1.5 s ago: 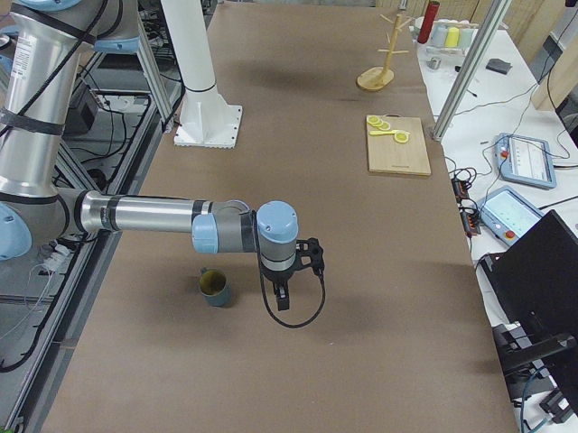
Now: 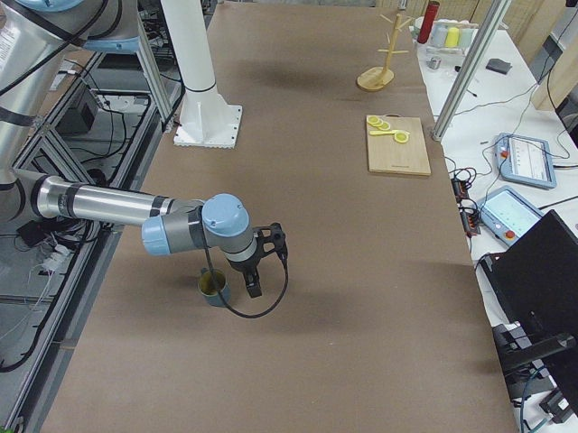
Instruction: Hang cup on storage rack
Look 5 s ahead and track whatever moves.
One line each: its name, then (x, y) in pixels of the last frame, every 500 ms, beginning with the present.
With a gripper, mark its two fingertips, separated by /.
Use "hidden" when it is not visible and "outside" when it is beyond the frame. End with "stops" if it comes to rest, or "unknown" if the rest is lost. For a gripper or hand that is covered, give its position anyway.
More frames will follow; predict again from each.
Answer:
robot's right gripper: (250, 262)/(257, 292) (225, 274)/(229, 305) (221, 281)/(228, 310) (224, 276)/(235, 302) (219, 281)/(231, 306) (214, 290)/(225, 315) (218, 285)/(227, 312) (217, 285)/(224, 311) (218, 290)/(223, 307) (219, 293)/(222, 303) (221, 293)/(223, 299)

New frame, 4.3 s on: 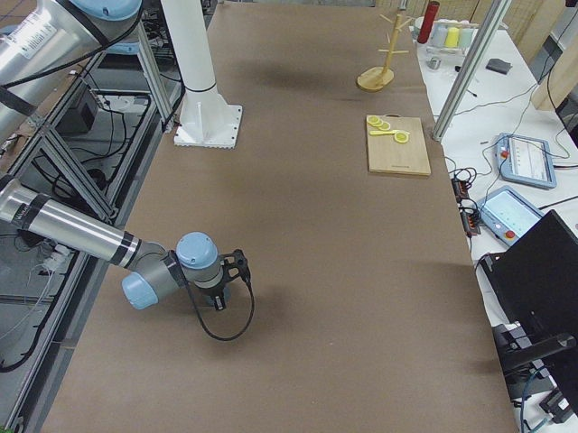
teal mug with yellow interior: (214, 288) (214, 288) (217, 286) (221, 284) (234, 278) (259, 268) (284, 259) (307, 223) (329, 187) (332, 147) (324, 125)
robot's right gripper: (218, 291)/(222, 305) (220, 294)/(222, 301) (222, 292)/(224, 298) (224, 293)/(225, 295) (233, 287)/(234, 288) (255, 278)/(255, 280) (289, 266)/(289, 267) (316, 236)/(316, 237) (331, 195)/(331, 196) (333, 148)/(333, 149) (318, 123)/(318, 123)

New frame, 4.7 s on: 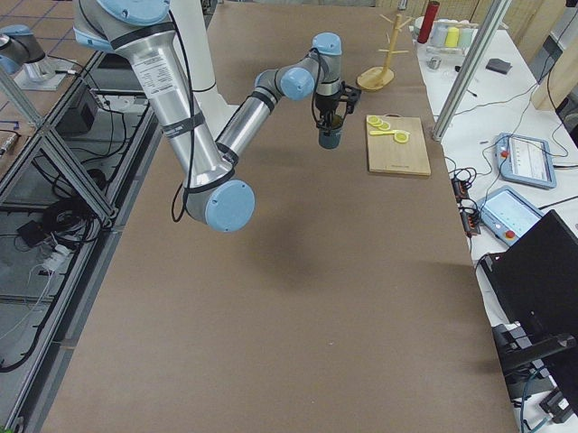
teal mug with yellow interior: (331, 132) (321, 121) stops
robot's left gripper: outside outside outside outside outside outside outside (346, 10)/(334, 13) (349, 34)/(336, 40) (348, 54)/(333, 61) (348, 72)/(333, 81)
robot's right gripper: (327, 136)/(327, 137) (316, 119)/(315, 119) (315, 118)/(314, 118) (314, 116)/(313, 116) (316, 116)/(311, 119) (323, 104)/(312, 116) (334, 115)/(323, 129) (348, 135)/(342, 152) (354, 173)/(354, 193) (342, 226)/(348, 253) (324, 261)/(331, 293)

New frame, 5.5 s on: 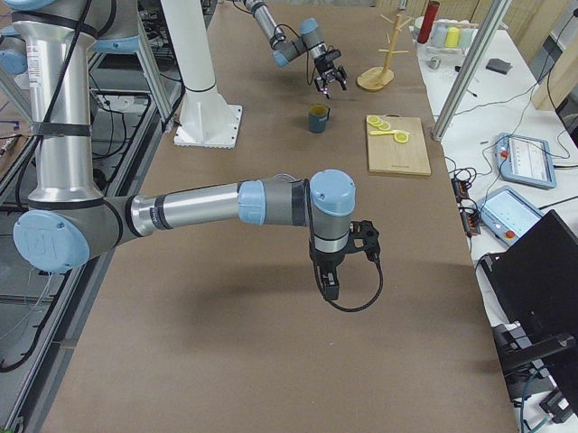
robot's left gripper: (344, 93)/(330, 101) (334, 102)/(320, 109) (333, 107)/(319, 112) (334, 107)/(320, 112) (333, 110)/(322, 115) (333, 113)/(323, 117) (331, 115)/(323, 118) stops

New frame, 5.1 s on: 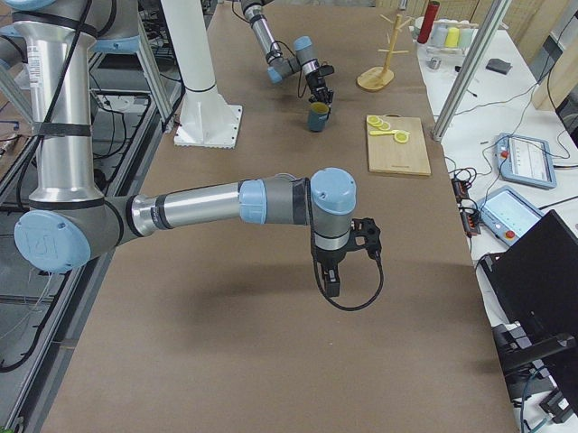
teal mug with yellow interior: (318, 117) (319, 112) (322, 103) (328, 92) (344, 76) (360, 61) (381, 52) (396, 46) (401, 42) (405, 38) (403, 36)
robot's left gripper: (329, 117)/(327, 117) (328, 115)/(328, 115) (329, 109)/(328, 109) (327, 103)/(327, 103) (328, 97)/(328, 96) (350, 79)/(350, 79) (373, 72)/(374, 71) (390, 61)/(391, 60) (399, 55)/(399, 54) (395, 56)/(395, 55) (389, 55)/(390, 54)

